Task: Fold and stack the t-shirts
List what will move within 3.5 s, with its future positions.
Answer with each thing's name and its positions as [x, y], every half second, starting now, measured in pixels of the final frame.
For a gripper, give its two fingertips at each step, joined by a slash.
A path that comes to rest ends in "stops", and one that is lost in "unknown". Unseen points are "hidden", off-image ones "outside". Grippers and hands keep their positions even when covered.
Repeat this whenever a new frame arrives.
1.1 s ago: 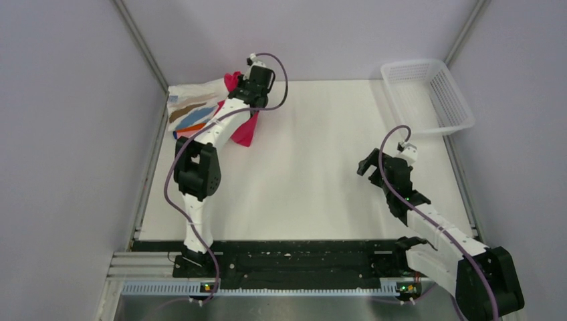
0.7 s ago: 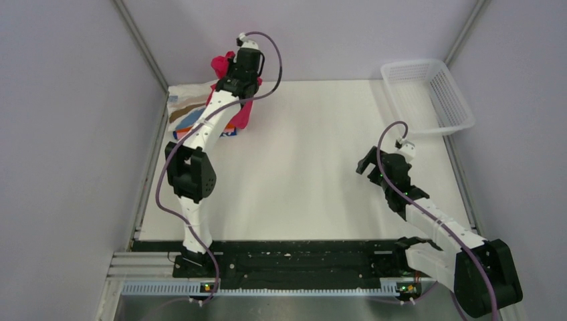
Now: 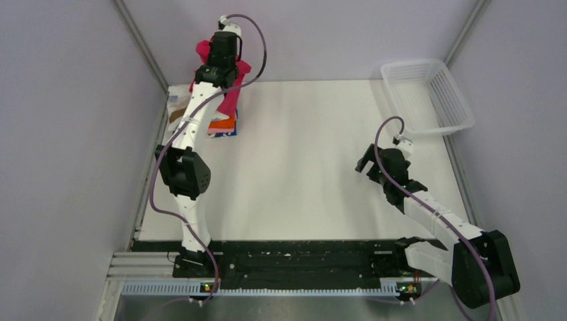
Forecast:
red t-shirt: [221, 77] [217, 88] [206, 96] [201, 99] stops
robot's left gripper: [211, 66]/[212, 66] [202, 77]/[202, 77] [188, 85]/[188, 85] [167, 83]/[191, 82] [204, 88]/[226, 86] [226, 103]/[246, 102] [227, 116]/[248, 113] [214, 159]/[237, 152]

